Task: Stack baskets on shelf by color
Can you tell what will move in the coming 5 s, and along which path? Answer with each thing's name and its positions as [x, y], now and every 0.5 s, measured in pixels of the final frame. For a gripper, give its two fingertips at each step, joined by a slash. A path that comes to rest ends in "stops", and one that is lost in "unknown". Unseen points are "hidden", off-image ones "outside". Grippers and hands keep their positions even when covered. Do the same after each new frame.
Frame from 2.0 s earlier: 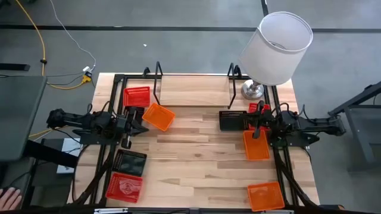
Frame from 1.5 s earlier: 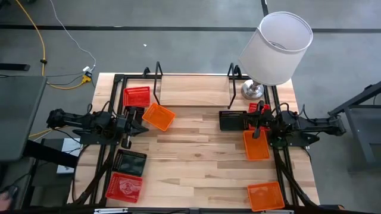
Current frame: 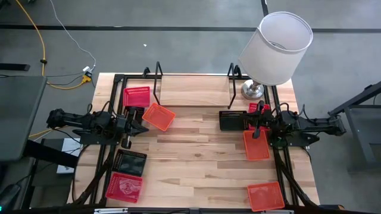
orange plastic basket: [257, 144] [257, 144] [257, 144] [257, 144] [257, 144] [257, 144] [257, 144] [257, 144] [257, 144] [258, 144] [252, 138]
robot's right gripper: [240, 115]/[240, 115] [240, 115]/[240, 115] [240, 115]/[240, 115] [240, 115]/[240, 115] [240, 115]/[240, 115] [240, 115]/[240, 115] [240, 115]/[240, 115] [247, 118]/[247, 118] [236, 131]/[236, 129] [244, 143]/[248, 140] [244, 145]/[247, 143]

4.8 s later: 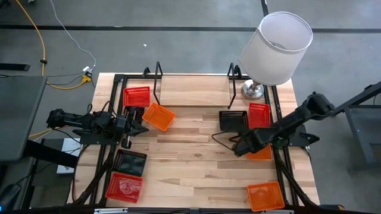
orange plastic basket: [258, 144] [243, 128] [227, 111] [212, 94] [215, 90] [217, 90] [214, 90] stops
robot's right gripper: [244, 144]/[248, 141] [244, 147]/[244, 147] [213, 153]/[213, 153] [205, 99]/[205, 99] [208, 91]/[208, 91] [208, 92]/[208, 92] [205, 91]/[207, 90] [203, 89]/[208, 87] [221, 95]/[221, 94] [215, 96]/[215, 96] [215, 96]/[215, 96]

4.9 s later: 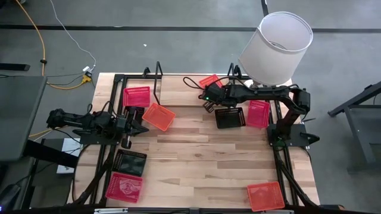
robot's right gripper: [215, 96]/[215, 96] [214, 99]/[214, 99] [209, 101]/[209, 101] [201, 93]/[201, 93] [207, 87]/[207, 87] [209, 85]/[209, 85] [210, 80]/[210, 80] [212, 86]/[212, 86] [217, 88]/[217, 88] [212, 92]/[212, 92] [217, 92]/[217, 92]

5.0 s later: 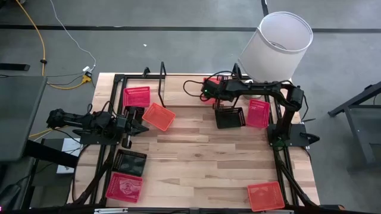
orange plastic basket: [266, 196] [266, 196] [266, 196] [266, 196] [266, 196] [266, 196] [266, 196] [266, 194] [267, 192] [257, 187] [201, 166]
robot's right gripper: [217, 92]/[217, 92] [223, 91]/[223, 91] [209, 89]/[209, 89] [205, 113]/[205, 113] [232, 165]/[232, 165] [247, 189]/[249, 188] [247, 200]/[254, 197] [248, 197]/[255, 194] [249, 196]/[252, 194] [243, 194]/[243, 194] [208, 178]/[208, 178]

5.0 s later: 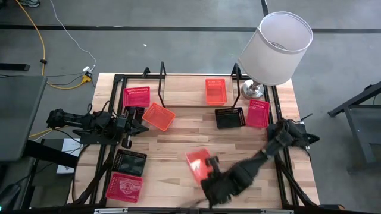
orange plastic basket: [201, 166] [208, 102] [214, 90] [216, 86] [216, 87] [217, 88] [217, 90] stops
robot's right gripper: [208, 178]/[208, 178] [210, 115]/[210, 115] [217, 99]/[217, 99] [218, 99]/[218, 99] [216, 100]/[216, 100] [216, 101]/[216, 101] [216, 100]/[216, 100] [214, 100]/[215, 94] [203, 112]/[205, 107] [201, 95]/[201, 95] [200, 92]/[200, 92]

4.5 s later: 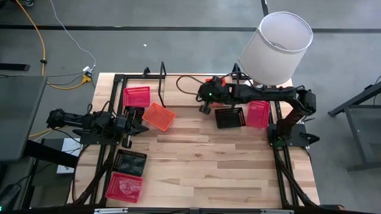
robot's left gripper: [149, 129]/[149, 130] [149, 129]/[149, 130] [149, 129]/[149, 130] [149, 129]/[149, 130] [149, 129]/[149, 130] [149, 129]/[149, 130] [149, 129]/[149, 129] [143, 121]/[143, 121] [159, 116]/[161, 120] [151, 108]/[157, 113] [149, 107]/[154, 111]
robot's right gripper: [201, 95]/[201, 95] [200, 92]/[200, 92] [204, 91]/[204, 91] [207, 88]/[207, 88] [201, 96]/[201, 96] [207, 133]/[207, 133] [213, 142]/[213, 142] stops

